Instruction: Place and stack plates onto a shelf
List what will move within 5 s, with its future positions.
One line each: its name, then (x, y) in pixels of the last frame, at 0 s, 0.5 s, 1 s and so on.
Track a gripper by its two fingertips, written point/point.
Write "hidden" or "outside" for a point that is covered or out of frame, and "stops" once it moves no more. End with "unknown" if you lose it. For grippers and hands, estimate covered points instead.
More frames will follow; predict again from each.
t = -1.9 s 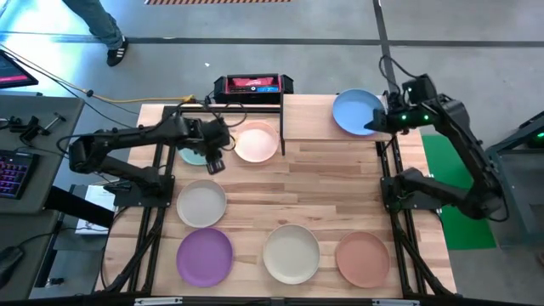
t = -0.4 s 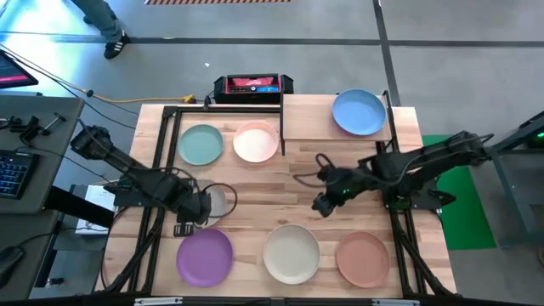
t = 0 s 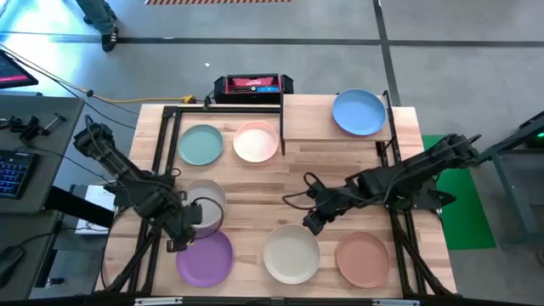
purple plate: (205, 258) (205, 258) (205, 258) (205, 258) (204, 258) (202, 260) (202, 270) (214, 267) (236, 241) (252, 199) (261, 167)
robot's left gripper: (188, 224)/(187, 230) (178, 229)/(181, 234) (179, 235)/(181, 240) (182, 237)/(184, 242) (182, 240)/(185, 244) (184, 240)/(185, 242) (187, 249)/(188, 249) (199, 245)/(199, 245) (225, 217)/(225, 217) (238, 176)/(238, 176) (241, 149)/(241, 149)
robot's right gripper: (303, 224)/(307, 221) (300, 226)/(303, 223) (299, 225)/(302, 222) (298, 226)/(301, 223) (298, 226)/(301, 223) (298, 226)/(301, 223) (298, 226)/(301, 223) (296, 221)/(300, 217) (283, 198)/(287, 191) (279, 163)/(283, 157) (279, 135)/(283, 127)

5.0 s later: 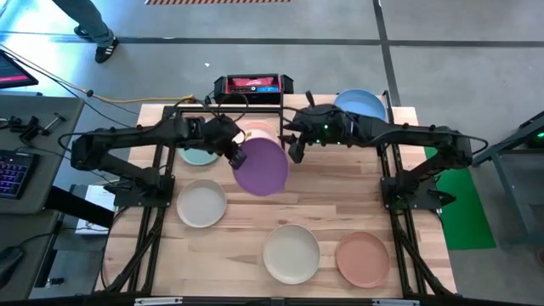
purple plate: (261, 167) (264, 156) (264, 156) (264, 156) (264, 158) (264, 160) (288, 140) (312, 120) (336, 104) (357, 105) (362, 105)
robot's left gripper: (241, 149)/(241, 149) (242, 140)/(242, 140) (242, 139)/(242, 139) (243, 139)/(243, 139) (243, 139)/(243, 139) (243, 141)/(245, 144) (248, 134)/(251, 139) (254, 125)/(257, 130) (253, 120)/(256, 125) stops
robot's right gripper: (279, 135)/(283, 127) (288, 138)/(293, 130) (284, 150)/(288, 145) (283, 153)/(288, 149) (287, 150)/(287, 150) (287, 153)/(287, 153) (302, 144)/(302, 144) (329, 125)/(329, 125) (365, 98)/(365, 98) (383, 110)/(383, 110) (386, 118)/(386, 118)

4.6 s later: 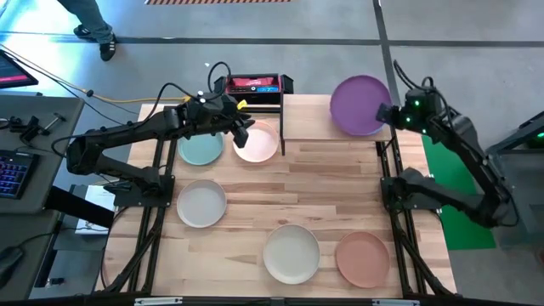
robot's left gripper: (251, 117)/(254, 121) (251, 116)/(254, 121) (251, 117)/(254, 121) (250, 117)/(254, 122) (250, 117)/(254, 122) (250, 117)/(254, 122) (251, 117)/(254, 122) (250, 117)/(254, 121) (252, 121)/(255, 126) (255, 143)/(256, 148) (249, 162)/(250, 167)
robot's right gripper: (383, 113)/(383, 113) (386, 118)/(386, 118) (380, 119)/(380, 119) (377, 121)/(377, 121) (377, 120)/(380, 122) (373, 124)/(376, 127) (376, 123)/(380, 125) (379, 125)/(383, 128) (373, 123)/(377, 126) (368, 134)/(370, 137) (346, 147)/(347, 148)

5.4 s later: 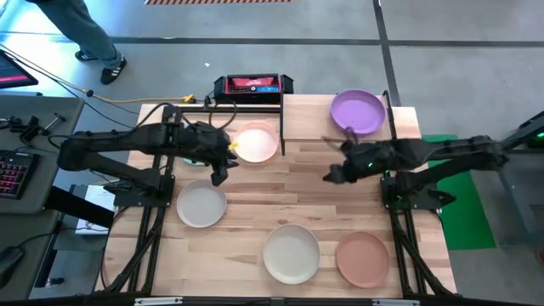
large cream plate: (292, 254) (292, 254) (292, 254) (292, 254) (292, 254) (291, 252) (290, 247) (288, 242) (296, 211) (328, 150) (367, 109)
robot's left gripper: (237, 159)/(239, 164) (223, 157)/(224, 162) (221, 158)/(222, 163) (221, 158)/(222, 163) (221, 158)/(222, 163) (221, 158)/(222, 163) (221, 156)/(222, 162) (221, 156)/(222, 162) (221, 156)/(222, 162) (221, 153)/(223, 158) (225, 152)/(227, 158)
robot's right gripper: (323, 179)/(326, 178) (307, 214)/(310, 213) (304, 229)/(308, 227) (308, 232)/(311, 230) (308, 234)/(312, 232) (309, 239)/(313, 237) (310, 241)/(310, 241) (309, 233)/(309, 233) (320, 204)/(320, 204) (351, 155)/(351, 155) (383, 125)/(383, 125)

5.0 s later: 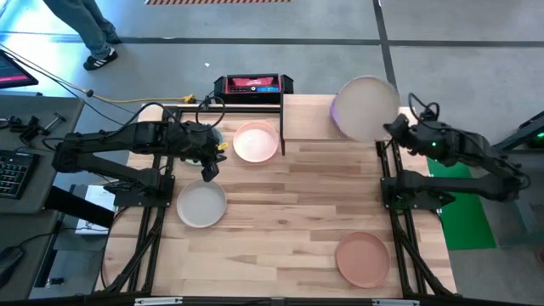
large cream plate: (367, 109) (379, 90) (380, 87) (371, 93) (363, 102) (360, 107) (356, 107) (355, 108) stops
robot's left gripper: (225, 152)/(227, 158) (227, 154)/(229, 159) (228, 155)/(230, 160) (228, 154)/(230, 160) (228, 154)/(230, 160) (228, 154)/(229, 160) (228, 154)/(230, 160) (228, 154)/(230, 160) (227, 151)/(229, 157) (226, 147)/(229, 152) (224, 140)/(227, 145)
robot's right gripper: (383, 125)/(383, 125) (391, 102)/(391, 102) (390, 104)/(390, 104) (393, 105)/(393, 105) (386, 114)/(386, 114) (386, 116)/(386, 116) (378, 117)/(378, 117) (376, 116)/(380, 118) (371, 119)/(376, 122) (374, 120)/(380, 123) (347, 110)/(351, 112)

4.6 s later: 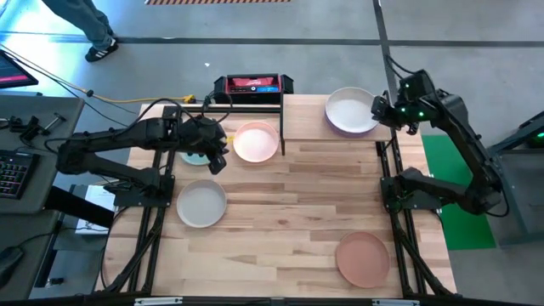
robot's left gripper: (226, 145)/(228, 150) (224, 139)/(227, 143) (221, 133)/(225, 137) (219, 130)/(223, 133) (221, 128)/(225, 132) (221, 128)/(225, 132) (212, 144)/(216, 148) (208, 155)/(212, 158) (212, 159)/(216, 162) (210, 162)/(214, 165) (209, 164)/(214, 167)
robot's right gripper: (373, 118)/(378, 121) (341, 109)/(345, 110) (324, 115)/(325, 115) (320, 120)/(320, 120) (330, 122)/(330, 122) (320, 121)/(320, 121) (308, 107)/(308, 107) (308, 109)/(308, 109) stops

